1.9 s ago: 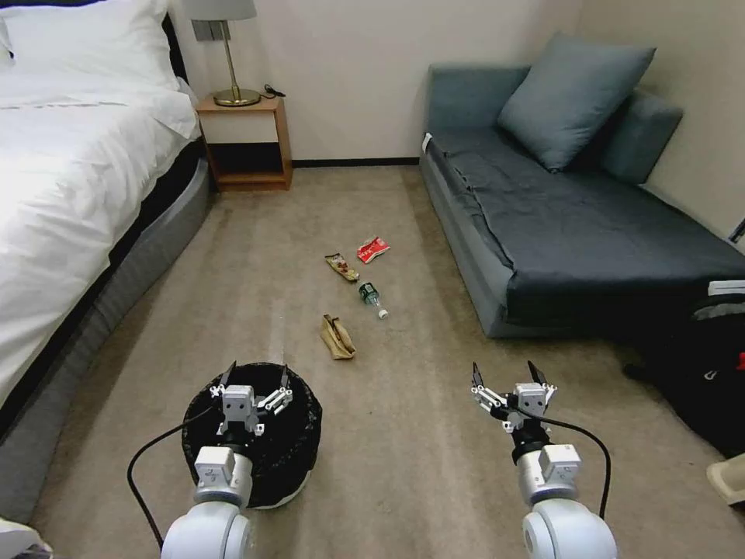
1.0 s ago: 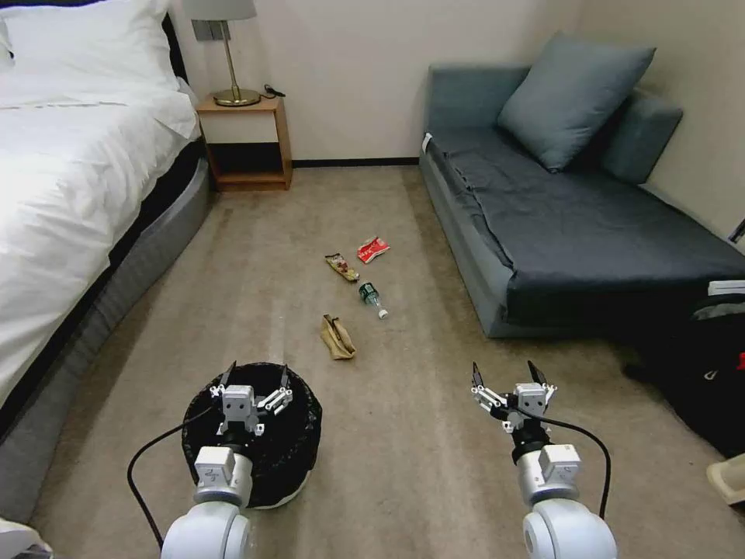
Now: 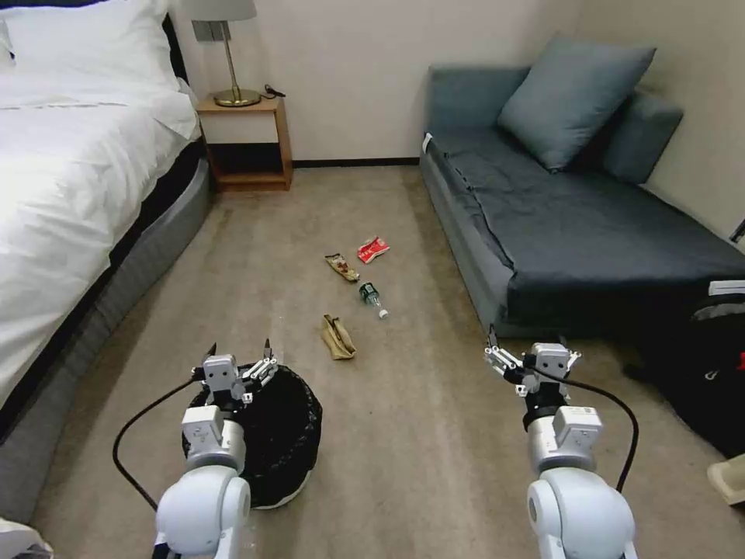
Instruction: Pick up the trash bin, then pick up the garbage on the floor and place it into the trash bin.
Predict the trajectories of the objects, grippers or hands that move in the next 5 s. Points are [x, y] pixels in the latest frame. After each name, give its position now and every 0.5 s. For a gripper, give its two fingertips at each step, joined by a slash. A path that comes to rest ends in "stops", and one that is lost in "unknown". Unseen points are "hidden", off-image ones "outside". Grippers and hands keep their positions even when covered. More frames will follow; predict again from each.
trash bin with black liner: [253, 436] [253, 436] [253, 436] [253, 436] [247, 438] [255, 439] [248, 432] [204, 400] [178, 381] stops
brown paper bag: [338, 338] [338, 338] [338, 338] [338, 338] [338, 338] [339, 339] [336, 338] [337, 338] [336, 353] [333, 392] [331, 431]
plastic bottle with green label: [371, 298] [371, 298] [371, 298] [371, 298] [371, 298] [372, 299] [370, 298] [371, 298] [372, 310] [372, 339] [373, 368]
red and white wrapper: [372, 249] [372, 249] [372, 249] [372, 249] [372, 249] [374, 250] [371, 249] [372, 249] [373, 257] [374, 277] [374, 297]
yellow snack wrapper: [342, 268] [342, 268] [342, 268] [342, 268] [342, 268] [343, 269] [341, 268] [342, 268] [342, 277] [340, 299] [338, 322]
robot's left gripper: [215, 352]/[269, 346] [169, 373]/[229, 366] [157, 421]/[214, 407] [161, 447]/[214, 430] [179, 445]/[213, 433] [196, 444]/[205, 441] [193, 438]/[197, 437] [121, 386]/[123, 386] [108, 381]/[109, 380] stops
robot's right gripper: [554, 333]/[493, 330] [548, 342]/[489, 339] [547, 344]/[488, 342] [545, 345]/[486, 343] [546, 345]/[487, 343] [548, 345]/[489, 342] [550, 343]/[491, 339] [548, 333]/[491, 324] [533, 325]/[476, 321] [529, 325]/[473, 323] [522, 324]/[465, 323]

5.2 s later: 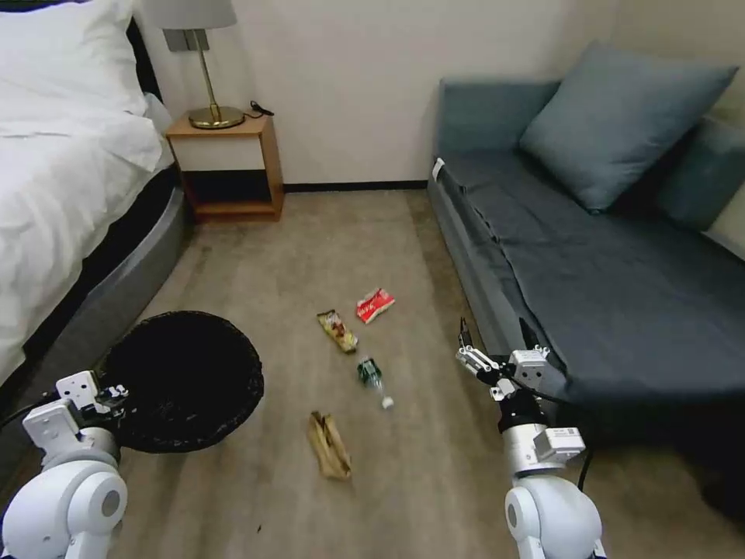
trash bin with black liner: [180, 382] [181, 389] [182, 395] [181, 403] [175, 409] [170, 411] [171, 410] [168, 408] [183, 404] [207, 398] [216, 398]
brown paper bag: [329, 446] [329, 452] [329, 459] [329, 462] [329, 462] [329, 461] [327, 459] [360, 413] [315, 392] [214, 407] [214, 415]
robot's left gripper: [113, 383]/[114, 382] [113, 383]/[115, 382] [118, 390]/[120, 389] [114, 400]/[116, 400] [104, 407]/[106, 406] [100, 409]/[102, 408] [103, 409]/[105, 408] [99, 407]/[101, 406] [122, 401]/[124, 401] [144, 396]/[145, 395] [154, 398]/[156, 397]
robot's right gripper: [521, 323]/[464, 323] [491, 333]/[440, 337] [411, 425]/[370, 437] [361, 459]/[321, 477] [357, 466]/[319, 486] [349, 467]/[325, 481] [340, 472]/[338, 474] [362, 435]/[362, 435] [308, 354]/[308, 354] [223, 428]/[223, 428] [223, 415]/[210, 423]

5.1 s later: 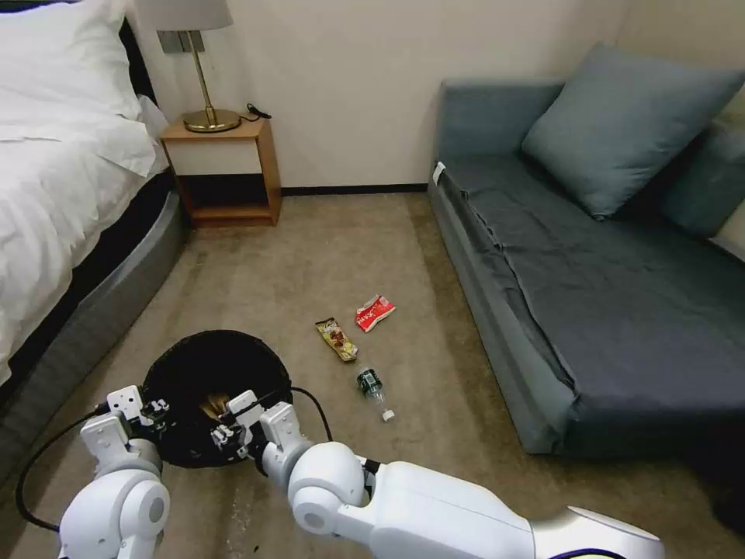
trash bin with black liner: [216, 398] [207, 397] [197, 395] [194, 391] [192, 387] [189, 386] [187, 389] [187, 390] [187, 390] [186, 390] [199, 389]
brown paper bag: [219, 416] [225, 432] [216, 428] [213, 425] [212, 421] [210, 420] [208, 423] [208, 424] [208, 424] [207, 425] [219, 423]
plastic bottle with green label: [374, 390] [374, 390] [374, 390] [373, 402] [373, 431] [373, 450] [374, 452] [374, 444] [375, 426] [376, 407] [297, 336]
red and white wrapper: [375, 313] [375, 313] [375, 313] [375, 320] [374, 339] [374, 350] stops
yellow snack wrapper: [336, 340] [336, 340] [336, 340] [336, 349] [333, 370] [332, 384] stops
robot's left gripper: [154, 397]/[156, 397] [142, 397]/[144, 396] [134, 397]/[135, 396] [128, 393]/[130, 392] [127, 389]/[129, 388] [125, 388]/[126, 387] [122, 391]/[124, 391] [121, 396]/[123, 395] [118, 397]/[120, 396] [118, 396]/[120, 395] [133, 393]/[135, 392]
robot's right gripper: [232, 409]/[212, 421] [288, 306]/[240, 323] [466, 275]/[405, 288] [522, 311]/[458, 318] [513, 311]/[451, 318] [481, 311]/[423, 318] [387, 402]/[344, 413] [392, 437]/[355, 453] [390, 440]/[367, 450] [382, 431]/[375, 433] [314, 317]/[306, 318]

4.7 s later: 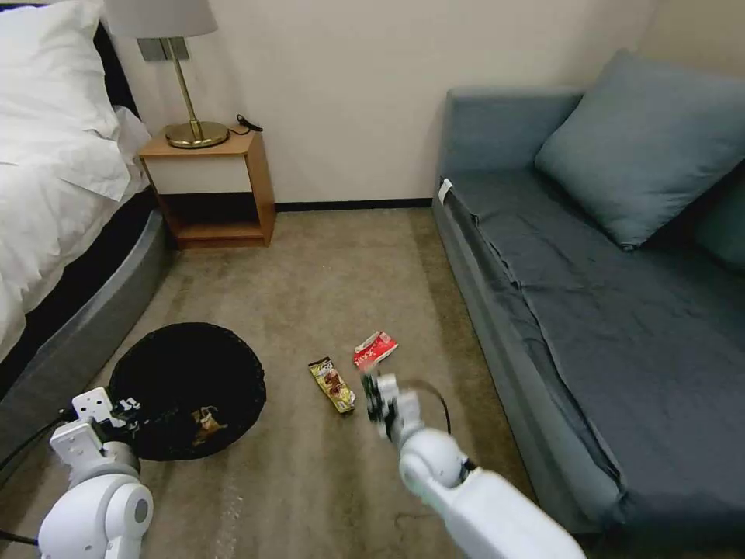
trash bin with black liner: [186, 390] [206, 389] [215, 386] [217, 386] [210, 385] [193, 381] [175, 377] [166, 376] stops
brown paper bag: [207, 425] [224, 422] [231, 420] [233, 421] [227, 419] [212, 414] [196, 409] [189, 409] stops
plastic bottle with green label: [376, 399] [264, 322] [235, 360] [237, 395] [243, 408] [229, 404] [213, 399] stops
red and white wrapper: [375, 352] [375, 352] [375, 352] [375, 352] [375, 352] [375, 352] [375, 352] [375, 364] [375, 397] [375, 422] [375, 426]
yellow snack wrapper: [333, 385] [333, 385] [333, 385] [333, 385] [333, 385] [333, 385] [333, 385] [332, 400] [328, 440] [326, 469] [325, 474]
robot's left gripper: [121, 395]/[123, 394] [143, 390]/[145, 389] [155, 387]/[156, 386] [157, 386]/[158, 386] [153, 387]/[154, 387] [128, 385]/[130, 384] [102, 385]/[104, 384] [95, 384]/[97, 383] [95, 384]/[97, 383] [98, 384]/[100, 383] [101, 384]/[103, 383]
robot's right gripper: [377, 385]/[370, 387] [250, 321]/[241, 322] [227, 374]/[214, 379] [249, 367]/[206, 385] [261, 325]/[206, 341] [476, 225]/[414, 234] [506, 304]/[439, 313] [495, 316]/[430, 326] [489, 316]/[425, 327] [480, 315]/[418, 325] [415, 331]/[370, 326]

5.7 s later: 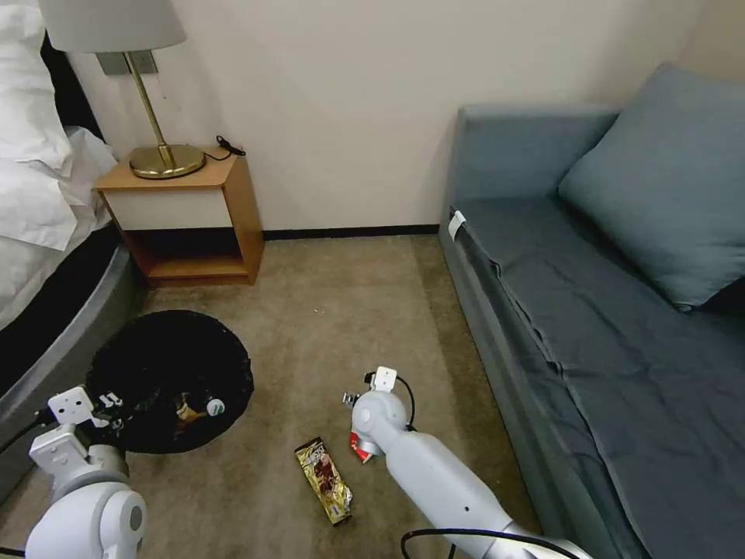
trash bin with black liner: [170, 382] [168, 382] [165, 382] [166, 382] [171, 382] [186, 381] [197, 380] [206, 374] [200, 376] [191, 375] [184, 375]
brown paper bag: [190, 413] [187, 413] [185, 413] [186, 413] [191, 413] [206, 412] [216, 410] [222, 406] [218, 408] [212, 407] [206, 406]
plastic bottle with green label: [208, 402] [206, 402] [204, 402] [204, 402] [209, 402] [222, 401] hidden hidden hidden [229, 396] [224, 395]
red and white wrapper: [375, 432] [376, 432] [377, 432] [379, 431] [371, 401] [281, 315] [185, 360] [197, 396] [187, 406] [179, 406] [174, 406]
robot's left gripper: [99, 388]/[101, 387] [96, 389]/[98, 388] [93, 389]/[95, 388] [94, 388]/[95, 387] [96, 387]/[98, 386] [120, 388]/[122, 387] [134, 385]/[136, 384] [139, 377]/[141, 377] [129, 381]/[131, 380] [125, 381]/[126, 380] [113, 379]/[115, 379]
robot's right gripper: [390, 407]/[353, 396] [383, 422]/[351, 414] [383, 426]/[365, 422] [374, 427]/[374, 427] [389, 403]/[389, 403] [281, 291]/[281, 291] [182, 363]/[182, 363] [211, 373]/[194, 376] [268, 273]/[220, 273] [339, 370]/[296, 386] [334, 446]/[302, 481]

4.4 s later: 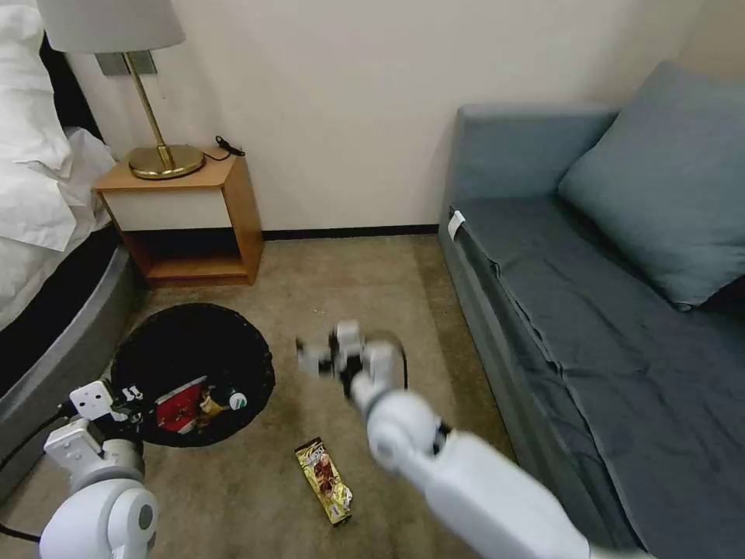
trash bin with black liner: [192, 375] [185, 375] [182, 373] [183, 372] [184, 372] [185, 372] [188, 372] [199, 372] [213, 372] [217, 371] [220, 369]
brown paper bag: [213, 408] [206, 406] [204, 405] [205, 403] [206, 403] [207, 403] [210, 404] [218, 404] [229, 405] [233, 403] [236, 401]
plastic bottle with green label: [231, 396] [225, 396] [223, 394] [224, 391] [225, 391] [226, 392] [228, 393] [236, 393] [247, 394] [249, 393] [252, 392]
red and white wrapper: [180, 406] [175, 406] [171, 403] [173, 401] [174, 401] [175, 401] [178, 402] [187, 401] [199, 401] [202, 400] [205, 399]
yellow snack wrapper: [325, 481] [325, 481] [324, 480] [323, 477] [323, 474] [323, 462] [348, 411] [352, 321] [296, 298] [261, 337] [226, 375]
robot's left gripper: [125, 381]/[127, 380] [115, 380]/[117, 379] [111, 380]/[112, 379] [112, 378]/[114, 377] [114, 377]/[116, 376] [115, 377]/[117, 376] [118, 378]/[120, 377] [132, 376]/[133, 375] [151, 372]/[152, 371] stops
robot's right gripper: [344, 339]/[299, 350] [326, 436]/[292, 468] [342, 463]/[314, 503] [351, 465]/[328, 503] [350, 470]/[334, 495] [345, 476]/[343, 480] [349, 461]/[349, 461] [397, 315]/[397, 315] [250, 330]/[250, 330] [235, 380]/[235, 381] [249, 365]/[224, 385]

